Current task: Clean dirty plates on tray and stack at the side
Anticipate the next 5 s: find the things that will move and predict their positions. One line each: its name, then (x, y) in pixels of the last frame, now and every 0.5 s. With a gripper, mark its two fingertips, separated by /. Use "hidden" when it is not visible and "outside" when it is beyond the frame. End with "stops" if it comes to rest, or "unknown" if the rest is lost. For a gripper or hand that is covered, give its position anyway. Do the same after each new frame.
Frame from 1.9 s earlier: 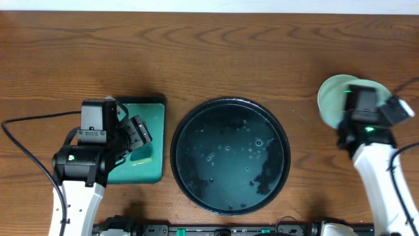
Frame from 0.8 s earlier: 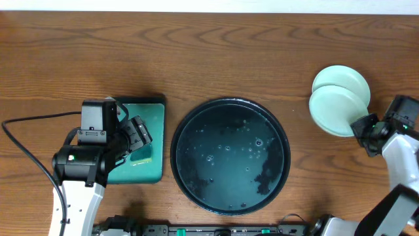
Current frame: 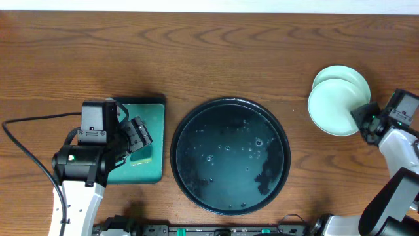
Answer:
pale green plate: (338, 108) (338, 108) (338, 108) (342, 101) (347, 101) (348, 101) (348, 101) (348, 100) stops
robot's left gripper: (119, 140)/(145, 128) (119, 140)/(145, 128) (119, 140)/(145, 128) (119, 141)/(145, 129) (119, 141)/(145, 129) (119, 141)/(145, 129) (119, 141)/(145, 129) (119, 141)/(145, 129) (119, 141)/(145, 129) (115, 139)/(141, 128) (95, 143)/(125, 131)
robot's right gripper: (357, 109)/(363, 121) (352, 108)/(352, 108) (358, 101)/(358, 102) (360, 92)/(363, 102) (365, 73)/(377, 98) (349, 70)/(349, 70) (336, 117)/(336, 117) (329, 121)/(329, 121) (329, 119)/(329, 119) (337, 108)/(339, 110) (341, 87)/(375, 101)

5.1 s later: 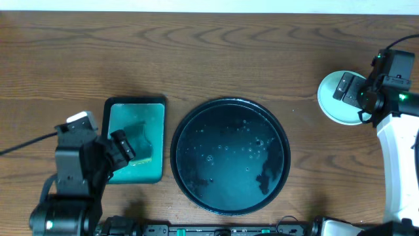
robot's right gripper: (345, 86)/(380, 99) (335, 83)/(374, 91) (333, 86)/(372, 93) (333, 86)/(372, 93) (333, 86)/(372, 93) (343, 84)/(389, 91) (324, 124)/(362, 128) (305, 129)/(336, 127) (292, 133)/(322, 128) (293, 135)/(322, 134) (291, 137)/(325, 132)

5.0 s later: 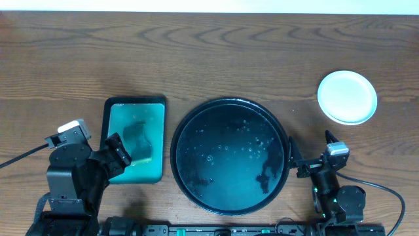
robot's left gripper: (87, 147)/(117, 135) (87, 147)/(117, 135) (87, 147)/(117, 135) (87, 149)/(118, 136) (79, 129)/(115, 115) (85, 133)/(116, 122) (76, 132)/(107, 121) (83, 135)/(113, 123) (94, 140)/(124, 129) (99, 137)/(133, 131) (105, 134)/(140, 133)

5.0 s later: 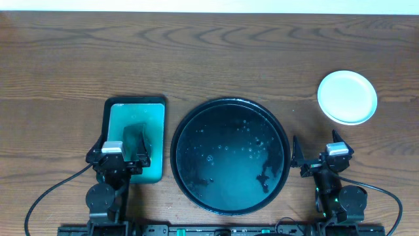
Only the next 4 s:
robot's left gripper: (105, 134)/(140, 133) (119, 132)/(153, 136) stops

